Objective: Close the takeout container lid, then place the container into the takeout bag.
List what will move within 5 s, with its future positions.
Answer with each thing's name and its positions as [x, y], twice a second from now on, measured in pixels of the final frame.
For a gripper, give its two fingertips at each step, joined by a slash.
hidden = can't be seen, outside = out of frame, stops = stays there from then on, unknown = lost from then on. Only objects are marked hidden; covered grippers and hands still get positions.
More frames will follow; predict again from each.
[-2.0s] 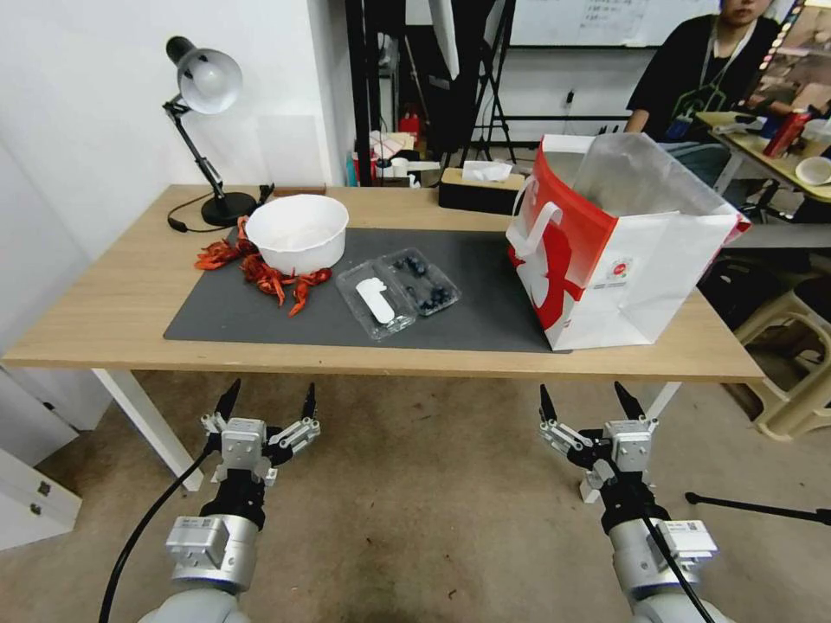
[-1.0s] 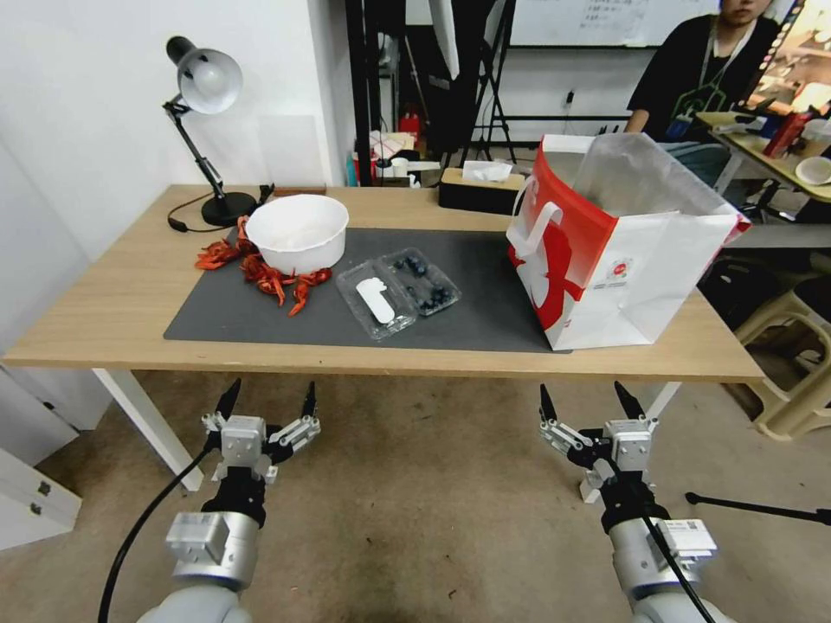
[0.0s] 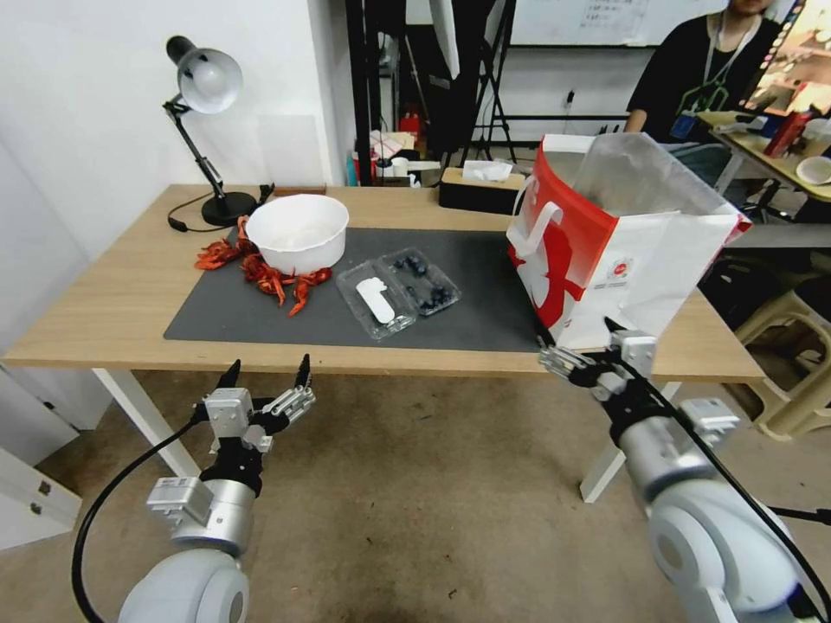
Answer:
clear plastic clamshell container of blueberries: [397, 292] [397, 292] [397, 292] [397, 292] [397, 292] [401, 290] [404, 287] [409, 283] stops
robot's left gripper: [243, 363]/[308, 357] [232, 367]/[298, 360] [223, 372]/[289, 363] [218, 375]/[283, 365] stops
robot's right gripper: [606, 320]/[540, 322] [536, 302]/[480, 306] [503, 279]/[451, 282] [499, 281]/[449, 285] [503, 284]/[454, 288] [504, 286]/[455, 290] [505, 292]/[456, 296] [501, 297]/[452, 301] [498, 292]/[447, 296] [520, 259]/[457, 266] [584, 328]/[505, 337]

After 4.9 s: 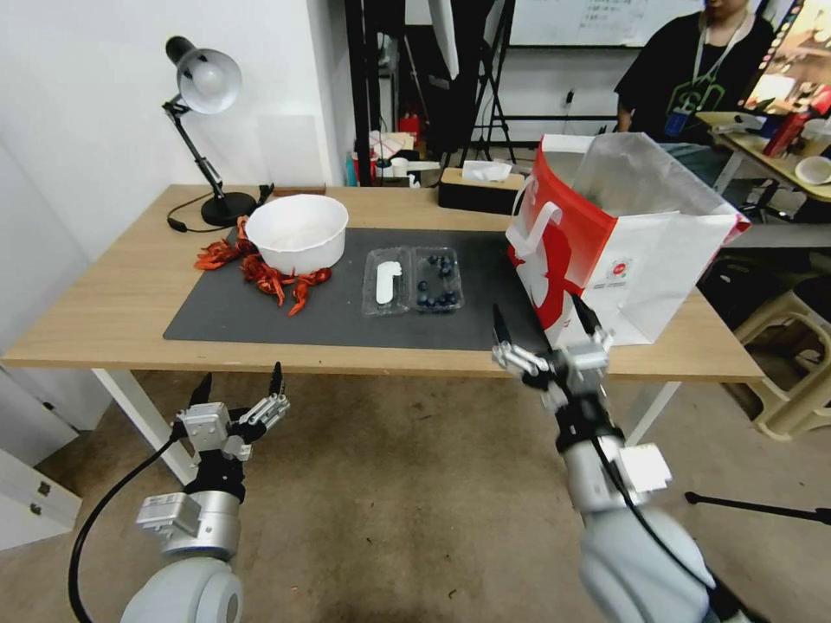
clear plastic clamshell container of blueberries: [413, 280] [413, 280] [413, 280] [413, 280] [413, 280] [413, 280] [413, 280] [412, 279] [417, 274] [424, 274] [431, 274]
robot's left gripper: [214, 376]/[279, 365] [219, 375]/[284, 366] [252, 356]/[312, 348] [332, 342]/[367, 316] [392, 331]/[411, 288] [403, 328]/[421, 284] [398, 321]/[414, 277] [387, 306]/[409, 268] [392, 275]/[427, 249] [414, 264]/[447, 235] [431, 273]/[453, 236]
robot's right gripper: [577, 303]/[500, 314] [580, 381]/[504, 386] [578, 382]/[503, 387] [576, 385]/[502, 389] [579, 392]/[505, 395] [586, 390]/[511, 392] [589, 388]/[514, 389] [591, 389]/[516, 389] [592, 391]/[517, 392] stops

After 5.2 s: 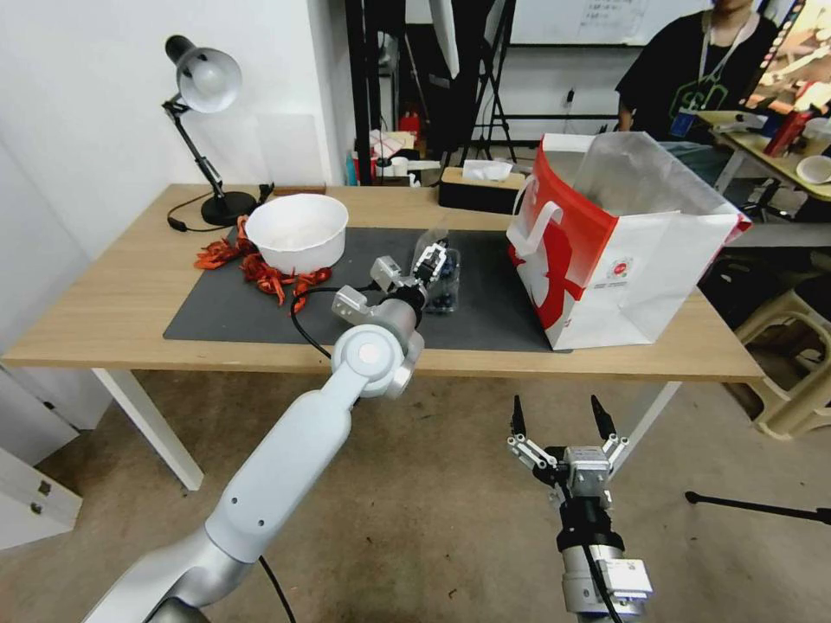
robot's left gripper: [433, 274]/[448, 243] [443, 277]/[446, 269] [440, 290]/[440, 290] [438, 291]/[438, 291] [440, 289]/[440, 288] [439, 290]/[439, 290] [438, 293]/[438, 292] [438, 290]/[438, 290] [436, 288]/[436, 288] [415, 267]/[415, 267] [338, 268]/[363, 266]
robot's right gripper: [590, 398]/[516, 399] [588, 399]/[514, 401] [590, 392]/[516, 392] [587, 343]/[521, 339] [541, 311]/[490, 297] [507, 282]/[464, 264] [487, 283]/[447, 266] [463, 282]/[445, 275] [453, 281]/[453, 281] stops

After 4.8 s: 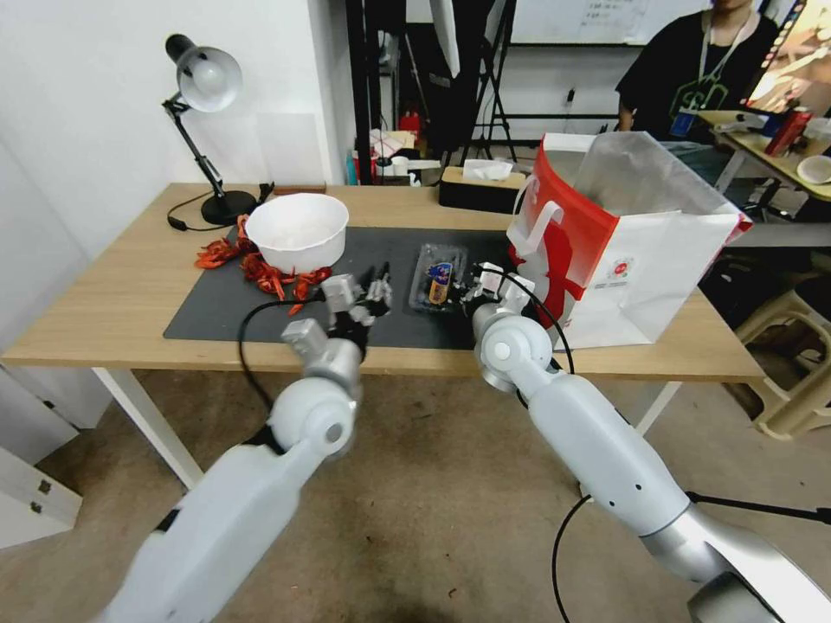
clear plastic clamshell container of blueberries: [438, 278] [439, 279] [440, 279] [437, 276] [440, 247] [489, 157] hidden hidden hidden hidden hidden
robot's left gripper: [372, 268]/[385, 265] [295, 283]/[341, 285] [244, 328]/[306, 329] [242, 361]/[303, 360] [242, 365]/[302, 364] [237, 361]/[297, 359] stops
robot's right gripper: [455, 282]/[455, 282] [456, 281]/[456, 281] [458, 281]/[457, 281] [455, 277]/[454, 277] [458, 245]/[458, 245] [510, 148]/[510, 148] [649, 120]/[648, 120] [675, 152]/[652, 137] [597, 136]/[550, 119] [561, 216]/[495, 238] [576, 322]/[508, 334]

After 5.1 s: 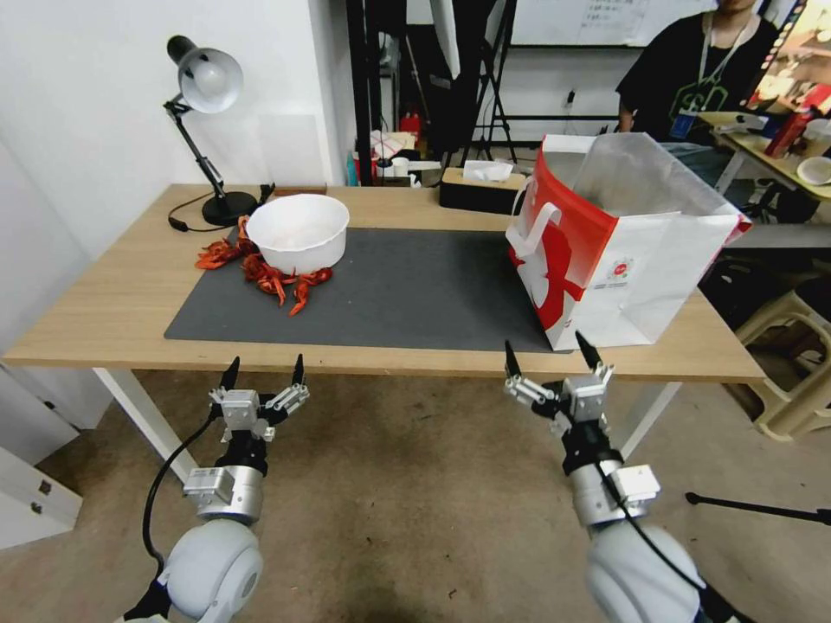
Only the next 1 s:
robot's right gripper: [575, 333]/[507, 344] [571, 365]/[506, 372] [571, 369]/[506, 375]

